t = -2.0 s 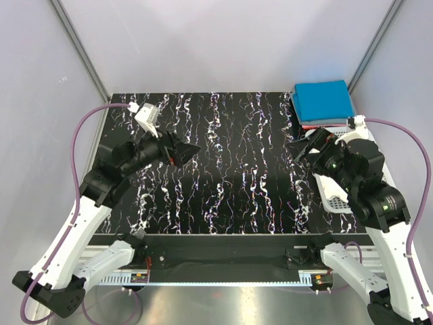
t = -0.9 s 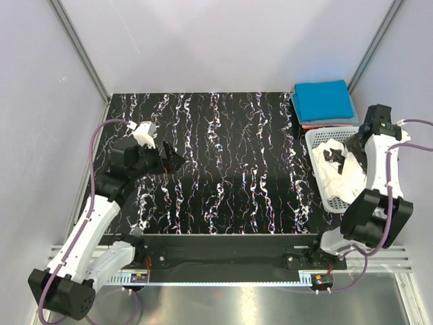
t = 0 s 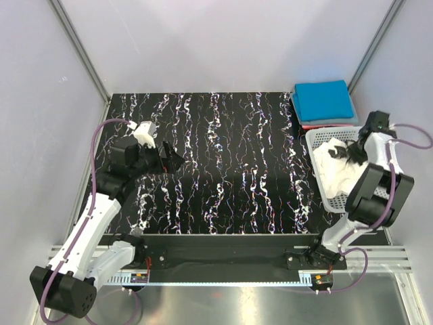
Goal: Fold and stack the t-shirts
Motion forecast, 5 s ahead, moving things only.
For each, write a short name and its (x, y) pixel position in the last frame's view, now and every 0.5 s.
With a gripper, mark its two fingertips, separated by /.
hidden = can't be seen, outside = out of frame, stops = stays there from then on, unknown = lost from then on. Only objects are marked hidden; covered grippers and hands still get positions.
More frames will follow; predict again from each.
white t-shirt with black print: (340, 169) (338, 74) (267, 155) (252, 188) (252, 188) (252, 188) (252, 187) (253, 187) (254, 190) stops
robot's left gripper: (164, 159)/(183, 159) (166, 160)/(185, 158) (144, 157)/(164, 150) (178, 179)/(193, 176) (211, 203)/(220, 204) (221, 219)/(233, 219) (227, 217)/(227, 217) (201, 192)/(201, 192) (237, 225)/(237, 225) (226, 207)/(235, 208) (210, 209)/(215, 209)
robot's right gripper: (351, 161)/(351, 161) (364, 52)/(364, 52) (273, 110)/(274, 111) (254, 144)/(266, 149) (271, 178)/(284, 182) (276, 176)/(289, 180) (279, 180)/(292, 185) (276, 190)/(289, 195) stops

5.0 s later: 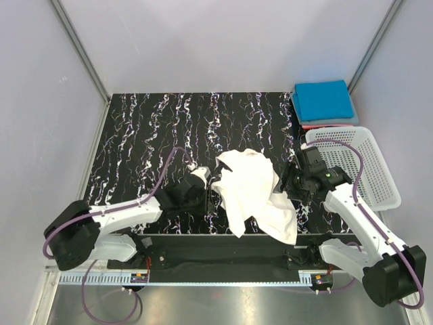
white t-shirt with black print: (254, 191) (255, 191) (256, 191) (256, 191) (255, 191) (244, 191) (218, 191) (218, 190) (213, 171) (204, 134) (223, 141)
robot's left gripper: (209, 207)/(214, 208) (220, 205)/(225, 207) (223, 200)/(229, 202) (221, 199)/(226, 200) (231, 201)/(231, 202) (188, 177)/(188, 177) (161, 181)/(161, 181) (164, 175)/(164, 175) (157, 129)/(157, 129) (117, 88)/(117, 88) (153, 98)/(153, 98)
robot's right gripper: (274, 191)/(287, 196) (274, 191)/(287, 196) (274, 191)/(287, 195) (274, 190)/(287, 195) (274, 190)/(287, 195) (272, 188)/(285, 194) (265, 194)/(278, 201) (248, 203)/(261, 207) (259, 175)/(259, 175) (298, 120)/(298, 120) (295, 119)/(295, 119)

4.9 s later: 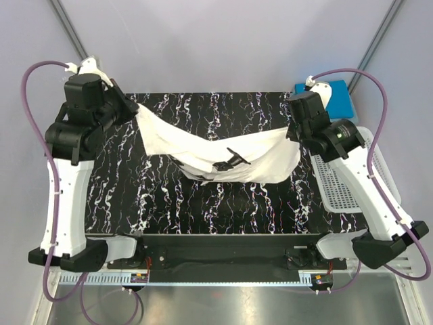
white t-shirt with black print: (220, 153) (234, 106) (227, 145) (228, 162) (228, 162) (227, 162) (228, 162) (229, 162) (229, 162) (229, 161) (224, 160)
robot's left gripper: (137, 104)/(137, 104) (161, 64)/(161, 64) (164, 165)/(164, 165) (163, 186)/(163, 186) (157, 185)/(158, 185) (182, 181)/(186, 181) (197, 208)/(203, 212) (192, 213)/(198, 217) (195, 215)/(195, 215) (185, 166)/(185, 166) (139, 148)/(139, 148)
robot's right gripper: (295, 129)/(295, 129) (305, 55)/(305, 55) (288, 158)/(288, 158) (274, 171)/(286, 178) (257, 147)/(269, 151) (255, 146)/(266, 149) (262, 145)/(274, 148) (266, 146)/(278, 149) (269, 149)/(281, 152) (271, 170)/(282, 176) (276, 185)/(287, 194)

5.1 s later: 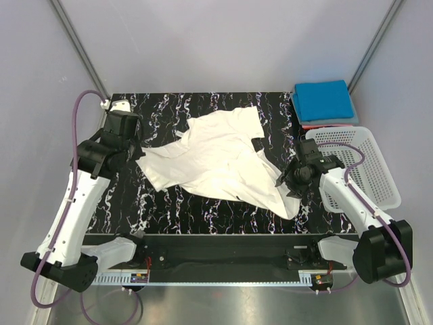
white t-shirt with black print: (223, 160) (219, 162) (220, 163) (221, 164) (221, 164) (221, 164) (225, 161) (234, 150) (238, 132) (221, 168) (208, 144)
robot's left gripper: (134, 149)/(134, 149) (132, 169)/(132, 169) (149, 187)/(149, 187) (151, 183)/(151, 183) (155, 182)/(155, 182) (156, 181)/(156, 181) (157, 180)/(157, 180) (144, 113)/(144, 113) (79, 95)/(79, 95) (107, 52)/(107, 52) (93, 36)/(93, 36)
robot's right gripper: (277, 186)/(287, 194) (268, 203)/(280, 209) (272, 204)/(283, 209) (269, 189)/(281, 192) (253, 157)/(262, 157) (249, 152)/(254, 152) (253, 154)/(253, 154) (286, 98)/(286, 98) (382, 112)/(382, 112) (327, 76)/(327, 76) (289, 54)/(289, 54)

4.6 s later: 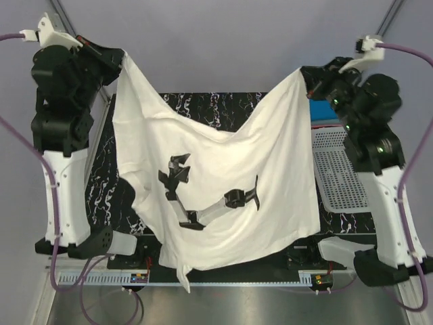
white t-shirt with black print: (216, 177) (204, 131) (194, 125) (190, 192) (196, 182) (202, 167) (208, 152) (210, 150) (210, 151) (210, 152) (210, 156)
robot's left gripper: (118, 49)/(118, 49) (88, 33)/(88, 33) (26, 85)/(26, 85) (36, 30)/(36, 30) (137, 94)/(137, 94) (150, 98)/(150, 98) (149, 92)/(149, 92) (148, 90)/(148, 90) (142, 85)/(142, 85) (146, 106)/(146, 106) (147, 128)/(147, 128)
robot's right gripper: (305, 67)/(305, 67) (296, 52)/(296, 52) (371, 102)/(371, 102) (353, 71)/(353, 71) (266, 107)/(266, 107) (263, 98)/(263, 98) (272, 76)/(272, 76) (271, 84)/(271, 84) (274, 93)/(274, 93) (281, 95)/(281, 95) (283, 102)/(283, 102)

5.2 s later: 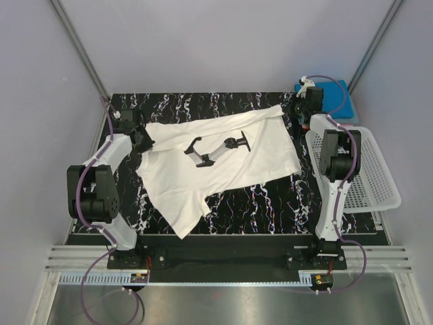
white t-shirt with black print: (210, 159) (210, 159) (210, 159) (207, 158) (207, 158) (198, 160) (194, 161) (193, 162) (196, 164) (200, 167) (200, 167)
robot's left gripper: (150, 147)/(150, 147) (150, 160)/(158, 155) (164, 184)/(172, 179) (140, 167)/(149, 162) (157, 174)/(166, 170) (139, 176)/(149, 171) (138, 169)/(151, 165) (139, 186)/(152, 181) (133, 187)/(148, 183) (139, 160)/(154, 153) (147, 156)/(158, 151)
robot's right gripper: (284, 110)/(284, 110) (286, 111)/(291, 113) (276, 148)/(279, 149) (285, 160)/(291, 161) (285, 165)/(290, 167) (288, 167)/(294, 169) (279, 182)/(286, 184) (279, 190)/(283, 191) (285, 192)/(285, 192) (290, 190)/(296, 192) (275, 146)/(279, 148)

